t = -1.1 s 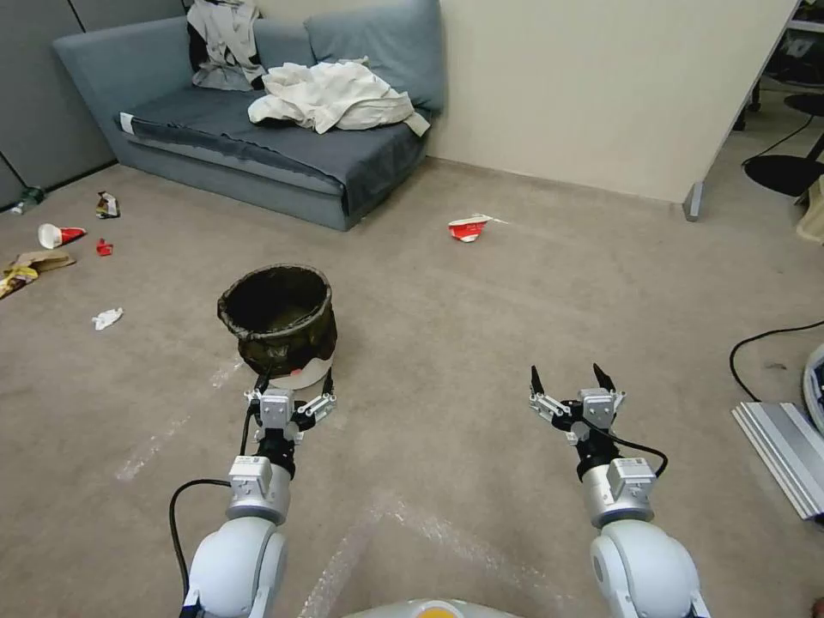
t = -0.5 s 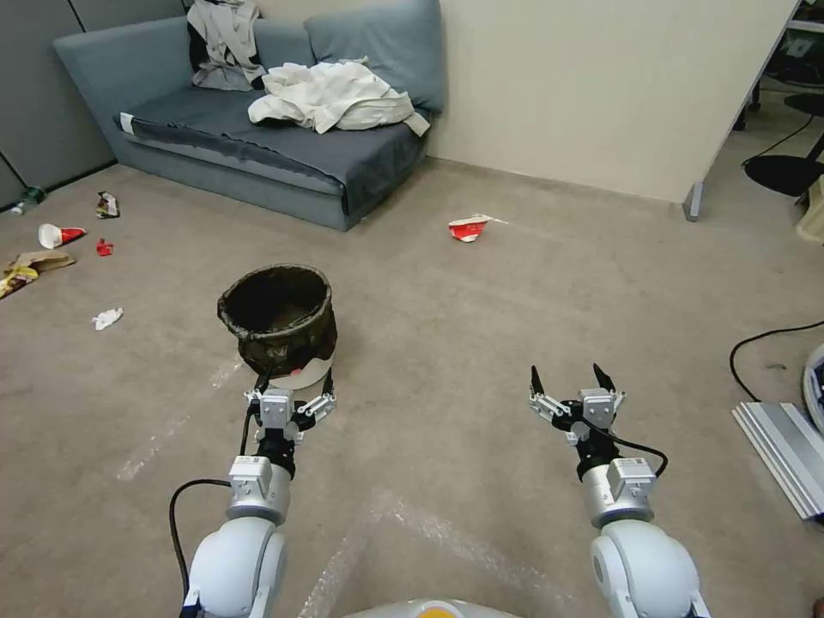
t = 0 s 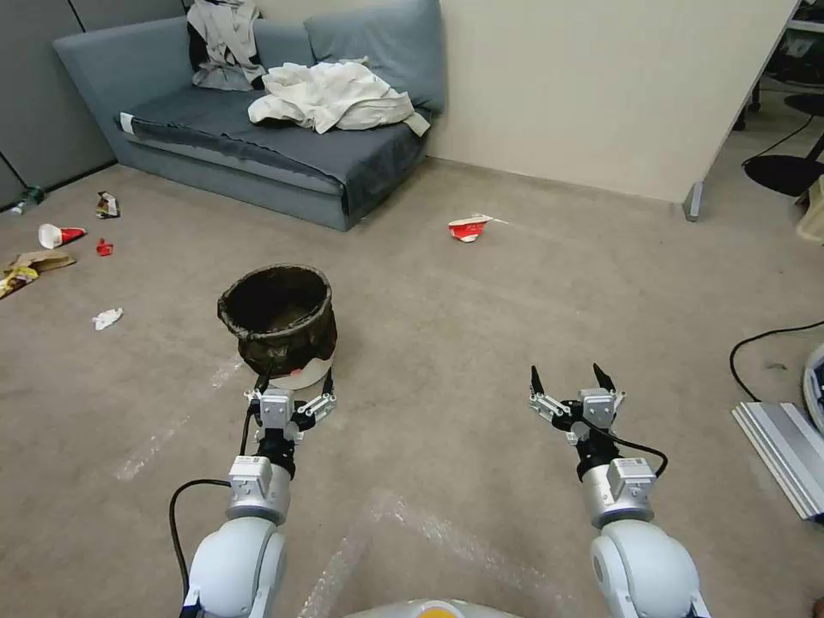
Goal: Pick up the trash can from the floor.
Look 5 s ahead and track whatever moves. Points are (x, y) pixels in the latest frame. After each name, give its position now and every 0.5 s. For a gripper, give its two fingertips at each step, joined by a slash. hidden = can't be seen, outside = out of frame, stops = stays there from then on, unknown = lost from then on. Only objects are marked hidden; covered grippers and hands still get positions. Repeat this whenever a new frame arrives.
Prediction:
trash can with black liner: (279, 326) (279, 326) (279, 326) (291, 324) (336, 314) (369, 309) (368, 313) (366, 323) (364, 335) (360, 354) (356, 379)
robot's left gripper: (273, 365)/(332, 368) (228, 347)/(301, 349) (229, 363)/(300, 364) stops
robot's right gripper: (595, 361)/(534, 362) (631, 365)/(560, 359) (627, 369)/(558, 363) (626, 367)/(557, 361) (626, 367)/(557, 360) (624, 366)/(555, 360) (620, 365)/(552, 360) stops

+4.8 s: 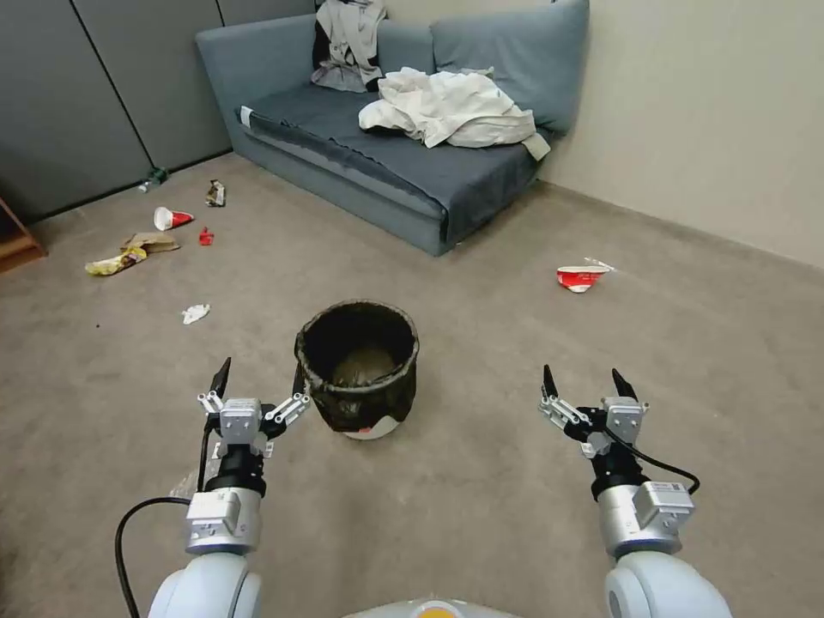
trash can with black liner: (358, 368) (354, 394) (353, 406) (353, 408) (353, 408) (353, 408) (353, 408) (354, 406) (353, 393) (355, 384) (366, 387)
robot's left gripper: (231, 360)/(301, 361) (232, 361)/(302, 362) (243, 365)/(307, 363) (265, 375)/(321, 369) (273, 376)/(325, 368) (273, 392)/(324, 384) (286, 394)/(319, 388) (297, 389)/(303, 388) (296, 382)/(300, 381) (297, 355)/(299, 355) (309, 351)/(311, 351)
robot's right gripper: (615, 366)/(548, 362) (614, 366)/(547, 362) (610, 366)/(544, 362) (603, 370)/(539, 366) stops

